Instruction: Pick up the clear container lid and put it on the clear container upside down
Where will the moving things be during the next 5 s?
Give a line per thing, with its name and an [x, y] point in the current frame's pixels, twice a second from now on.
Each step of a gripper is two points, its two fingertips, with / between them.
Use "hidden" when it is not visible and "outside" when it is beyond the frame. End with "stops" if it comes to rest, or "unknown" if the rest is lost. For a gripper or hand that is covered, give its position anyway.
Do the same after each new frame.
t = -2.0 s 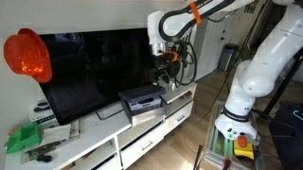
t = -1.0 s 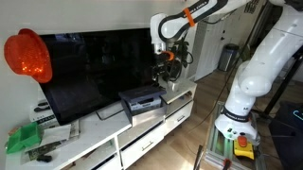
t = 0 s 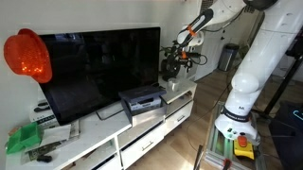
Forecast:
gripper: [187, 72]/[177, 72] [188, 72]/[178, 71] [189, 72]/[179, 71] [198, 72]/[189, 72] [200, 76]/[191, 76] [199, 76]/[191, 76] [199, 79]/[191, 78] [200, 83]/[192, 82] [196, 86]/[189, 84] [193, 87]/[188, 86] [192, 87]/[191, 87]

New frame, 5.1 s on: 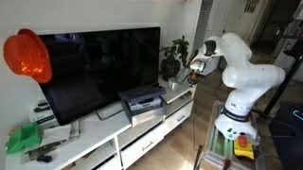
clear container lid: [186, 85] [185, 85] [186, 82] [188, 78] [187, 75] [179, 76] [176, 78] [174, 79] stops
gripper: [192, 87]/[191, 87] [190, 86]/[190, 85] [191, 81]/[190, 81] [194, 76]/[194, 76] [192, 72]/[192, 72] [185, 75]/[184, 75] [182, 78]/[182, 78] [180, 79]/[180, 79] stops

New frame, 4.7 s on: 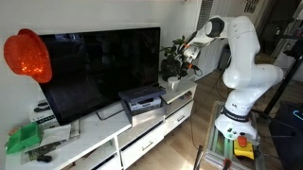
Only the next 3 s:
gripper: [180, 80]/[179, 80] [180, 80]/[179, 80] [180, 80]/[179, 80] [181, 80]/[178, 79] [183, 80]/[176, 77] [186, 71]/[179, 69] [193, 61]/[187, 59]

